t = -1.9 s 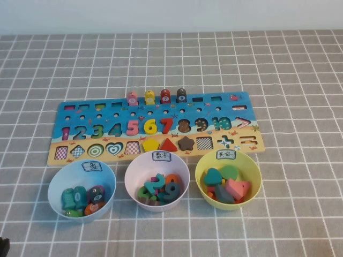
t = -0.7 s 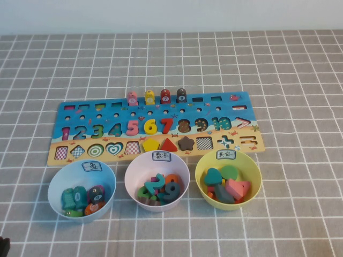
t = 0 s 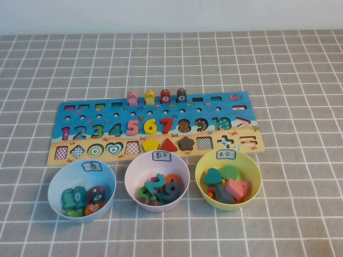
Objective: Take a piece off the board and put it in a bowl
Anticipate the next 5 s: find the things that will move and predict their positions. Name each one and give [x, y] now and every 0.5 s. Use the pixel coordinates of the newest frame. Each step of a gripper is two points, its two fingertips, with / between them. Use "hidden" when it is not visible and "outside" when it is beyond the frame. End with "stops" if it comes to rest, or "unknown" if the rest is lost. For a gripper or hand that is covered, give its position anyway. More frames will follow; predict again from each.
robot's left gripper: outside [33, 171]/[33, 171] [73, 113]/[73, 113] [121, 80]/[121, 80] [130, 89]/[130, 89] [122, 90]/[137, 90] [121, 95]/[139, 94] [122, 96]/[139, 95] [120, 96]/[137, 95] [122, 99]/[139, 98] [128, 102]/[136, 101]

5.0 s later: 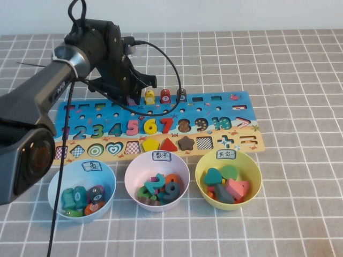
pink fish piece: [132, 99] [132, 98] [120, 75] hidden [41, 174] [54, 187] hidden hidden hidden hidden [70, 202]
robot's left gripper: [128, 102]/[136, 101] [128, 99]/[136, 98] [118, 77]/[127, 77] [67, 88]/[79, 90] [37, 156]/[50, 158] [50, 186]/[61, 188] [67, 185]/[78, 187] [71, 187]/[81, 189] [69, 189]/[82, 192] [56, 176]/[85, 179] [22, 172]/[23, 172]

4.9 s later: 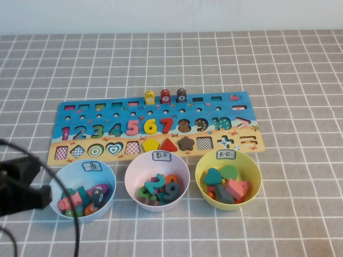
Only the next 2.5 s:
robot's left gripper: [31, 164]/[34, 164] outside [0, 197]/[1, 197] outside outside outside

